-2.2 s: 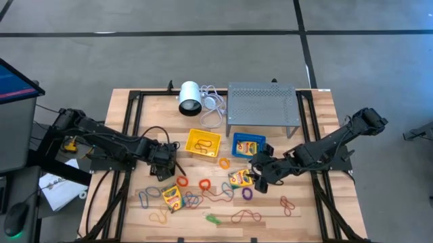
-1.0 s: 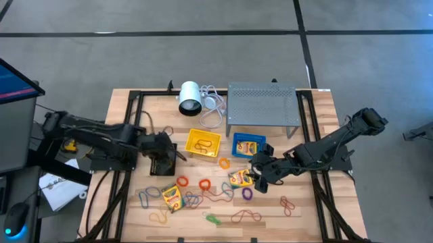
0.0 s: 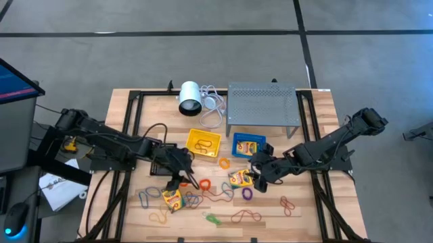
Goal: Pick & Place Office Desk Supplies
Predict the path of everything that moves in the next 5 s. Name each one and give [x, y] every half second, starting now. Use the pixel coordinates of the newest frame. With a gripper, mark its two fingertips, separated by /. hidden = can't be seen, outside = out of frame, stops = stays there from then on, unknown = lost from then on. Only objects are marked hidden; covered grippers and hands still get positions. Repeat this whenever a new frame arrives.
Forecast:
robot's left gripper: [194, 174]/[191, 183] [196, 167]/[194, 178] [199, 175]/[196, 185] [200, 180]/[196, 188] [203, 183]/[198, 191] [204, 183]/[201, 188] [203, 185]/[202, 186] [204, 184]/[204, 184] [203, 185]/[202, 186] [201, 181]/[198, 190] [199, 181]/[197, 188]

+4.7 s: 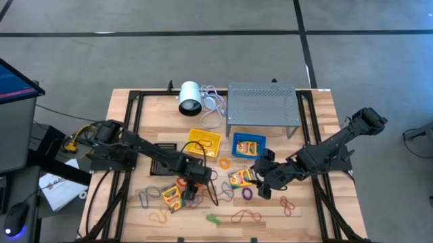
red hair tie: [199, 183] hidden hidden hidden hidden [175, 155] [166, 157] [166, 160] hidden hidden [167, 162]
robot's left gripper: [199, 182]/[197, 191] [199, 181]/[197, 186] [198, 183]/[198, 183] [199, 180]/[199, 180] [197, 172]/[197, 172] [171, 158]/[171, 158] [164, 163]/[164, 163] [164, 164]/[164, 164] [164, 165]/[164, 165] [164, 165]/[164, 165] [166, 162]/[167, 169]

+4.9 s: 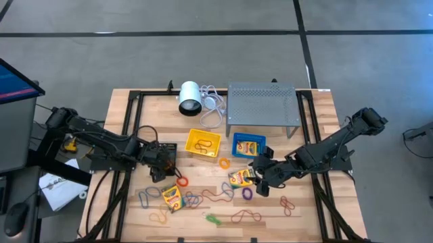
red hair tie: [182, 181] [182, 181] [182, 181] [182, 181] [182, 181] hidden hidden hidden hidden hidden [175, 166]
robot's left gripper: [166, 163]/[167, 168] [166, 160]/[168, 169] [175, 157]/[176, 166] [183, 173]/[180, 183] [185, 179]/[181, 189] [183, 181]/[178, 190] [183, 182]/[180, 190] [182, 182]/[180, 187] [182, 185]/[182, 185] [186, 181]/[186, 181] [175, 166]/[175, 166]

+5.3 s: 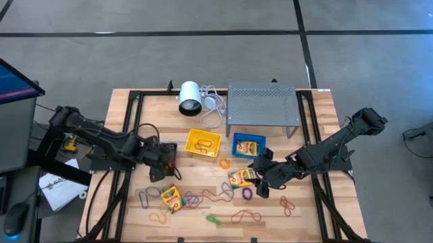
red hair tie: [168, 164] [168, 164] [167, 163] [167, 163] [166, 162] [166, 161] [166, 161] [166, 161] [166, 161] [166, 159] [167, 155]
robot's left gripper: [165, 161]/[165, 161] [164, 160]/[164, 160] [165, 161]/[165, 161] [165, 159]/[166, 163] [163, 165]/[166, 172] [170, 165]/[171, 169] [167, 182]/[166, 187] [172, 193]/[173, 197] [166, 190]/[168, 194] [165, 181]/[167, 186] [166, 172]/[168, 176]
robot's right gripper: [246, 180]/[248, 167] [246, 180]/[248, 168] [246, 180]/[248, 168] [246, 180]/[248, 168] [246, 180]/[248, 168] [248, 183]/[249, 171] [248, 185]/[249, 172] stops

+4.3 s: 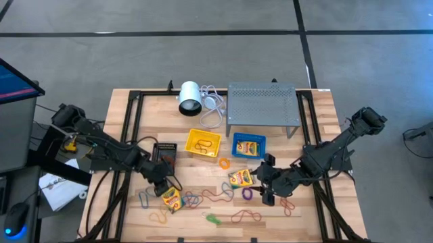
red hair tie: [167, 161] [168, 157] stops
red hair tie: [166, 161] [167, 157] [167, 153] [168, 151] [167, 151] stops
black plastic basket: [163, 159] [164, 155] [165, 151] stops
robot's left gripper: [165, 185]/[167, 189] [167, 174]/[169, 179] [164, 180]/[166, 185] [166, 179]/[168, 184] [166, 183]/[168, 188] [167, 186]/[169, 190] [165, 188]/[167, 192] [165, 191]/[167, 193] [162, 186]/[166, 191] stops

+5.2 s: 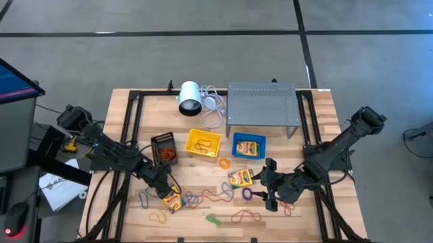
yellow crayon box: [173, 199] [172, 198] [172, 200] [174, 202] [176, 196] [174, 192] [175, 189] [178, 187] [179, 187] [180, 187] [182, 184]
robot's left gripper: [164, 188]/[167, 192] [163, 188]/[166, 192] [165, 193]/[166, 193] [166, 196]/[166, 196] [168, 190]/[168, 190] [165, 191]/[165, 191] [169, 189]/[169, 189] [171, 188]/[171, 188] stops
robot's right gripper: [251, 193]/[251, 180] [250, 193]/[251, 180] [250, 193]/[251, 180] [250, 193]/[251, 180] [249, 191]/[250, 178] [239, 189]/[238, 176] [232, 193]/[230, 179] [217, 192]/[211, 180] [201, 198]/[194, 188] [196, 186]/[190, 176] [192, 180]/[187, 170]

